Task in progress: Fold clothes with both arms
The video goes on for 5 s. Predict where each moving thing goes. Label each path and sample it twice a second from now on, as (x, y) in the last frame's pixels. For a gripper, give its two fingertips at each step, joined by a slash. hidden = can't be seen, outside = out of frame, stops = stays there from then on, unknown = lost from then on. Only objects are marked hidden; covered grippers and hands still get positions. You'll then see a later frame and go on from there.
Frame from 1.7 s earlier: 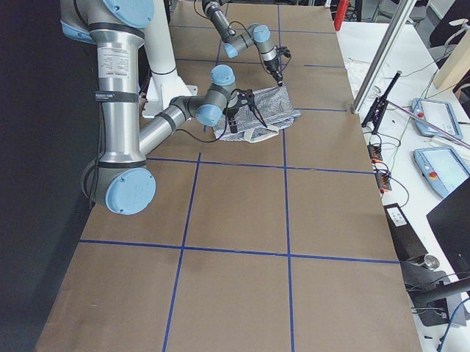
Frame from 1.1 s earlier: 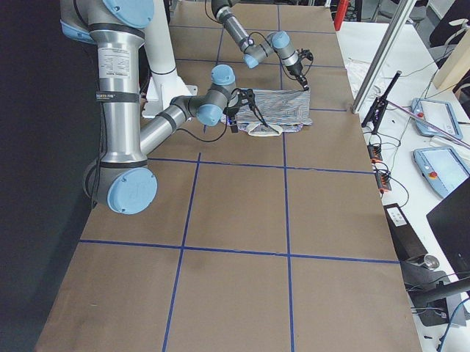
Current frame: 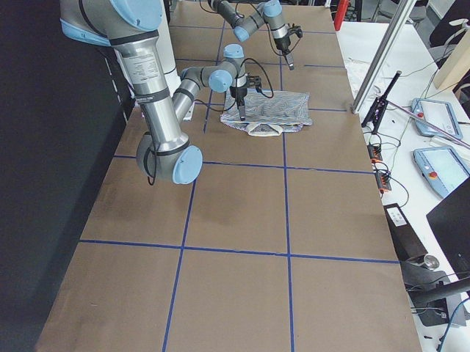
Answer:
robot's left gripper: (290, 66)/(294, 72) (279, 56)/(281, 62) stops
robot's right gripper: (241, 109)/(243, 122) (235, 107)/(237, 117) (231, 112)/(234, 120) (230, 116)/(232, 123) (229, 118)/(231, 125) (229, 122)/(232, 129) (231, 132)/(234, 139) (240, 119)/(244, 127) (249, 112)/(252, 121) (246, 117)/(249, 125) (245, 120)/(249, 128)

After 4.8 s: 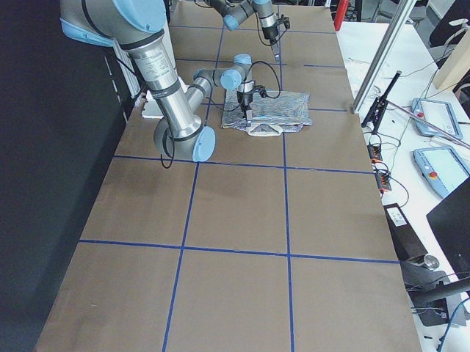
robot's right gripper: (245, 119)/(249, 127) (246, 121)/(250, 129) (248, 124)/(252, 132) (250, 133)/(254, 141) (255, 137)/(260, 145) (268, 121)/(274, 129) (273, 123)/(280, 131) (274, 125)/(281, 132) (279, 129)/(287, 137) (297, 143)/(307, 151) (294, 123)/(303, 131)

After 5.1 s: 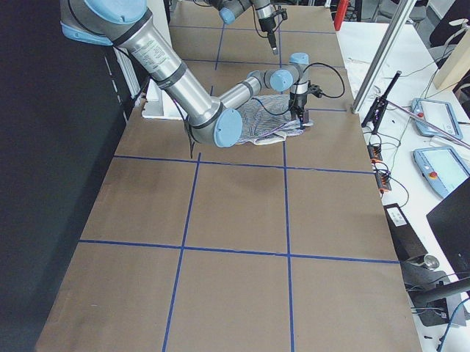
robot's right gripper: (292, 120)/(300, 128) (286, 121)/(294, 129) (285, 125)/(293, 133) (288, 126)/(297, 134) (293, 133)/(302, 141) (303, 142)/(314, 150) (304, 124)/(314, 132) (299, 119)/(309, 127) (302, 124)/(311, 131) (314, 140)/(325, 147) (317, 139)/(329, 148)

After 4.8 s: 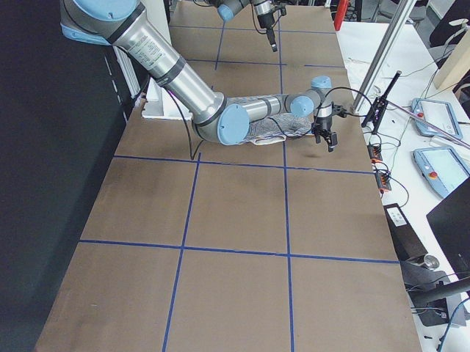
robot's left gripper: (275, 48)/(276, 52) (255, 61)/(258, 65) (229, 84)/(236, 90) (226, 93)/(234, 100) (223, 95)/(230, 102) (219, 96)/(226, 103) (219, 97)/(226, 104) (220, 99)/(225, 104) (223, 102)/(223, 102) (223, 94)/(223, 94) (222, 91)/(222, 91)
robot's right gripper: (319, 142)/(330, 151) (304, 133)/(314, 145) (283, 127)/(288, 142) (278, 126)/(281, 142) (278, 127)/(281, 143) (278, 127)/(281, 143) (278, 127)/(281, 143) (278, 127)/(281, 143) (278, 128)/(281, 144) (274, 122)/(273, 138) (254, 112)/(247, 125)

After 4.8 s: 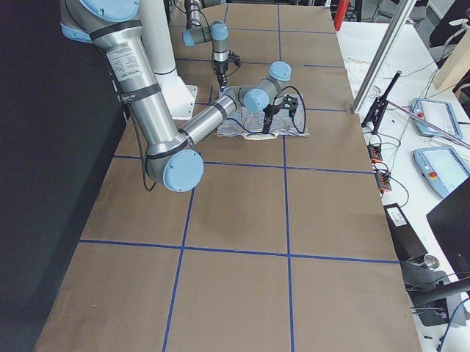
robot's left gripper: (222, 91)/(222, 91) (221, 91)/(221, 92) (221, 92)/(221, 92) (221, 91)/(221, 92) (220, 91)/(220, 91) (221, 91)/(221, 91) (221, 90)/(221, 90) (221, 90)/(221, 90) (221, 90)/(221, 90) (220, 89)/(220, 90) (213, 83)/(213, 83)
robot's right gripper: (260, 114)/(255, 128) (241, 110)/(230, 120) (235, 111)/(223, 120) (233, 117)/(221, 124) (230, 120)/(218, 127) (229, 121)/(219, 127) (228, 121)/(220, 126) (227, 121)/(221, 124) (225, 119)/(224, 120) (225, 118)/(224, 118) (219, 107)/(218, 108)

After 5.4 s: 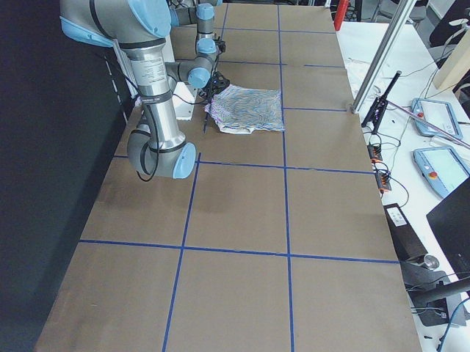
striped shirt: (247, 108) (251, 108) (255, 109) (259, 109) stops
robot's left gripper: (205, 79)/(205, 79) (220, 75)/(221, 75) (243, 77)/(243, 77) (252, 77)/(252, 77) (258, 78)/(258, 79) (292, 64)/(298, 69) (294, 58)/(300, 64) (290, 51)/(295, 57) (289, 50)/(294, 56) (289, 50)/(294, 56) (292, 47)/(297, 53)
robot's right gripper: (211, 101)/(210, 102) (226, 101)/(225, 101) (246, 100)/(245, 100) (261, 105)/(261, 106) (269, 105)/(268, 106) (301, 106)/(294, 114) (304, 103)/(296, 114) (282, 101)/(276, 111) (272, 110)/(270, 118) (288, 122)/(288, 130) (307, 130)/(310, 139)

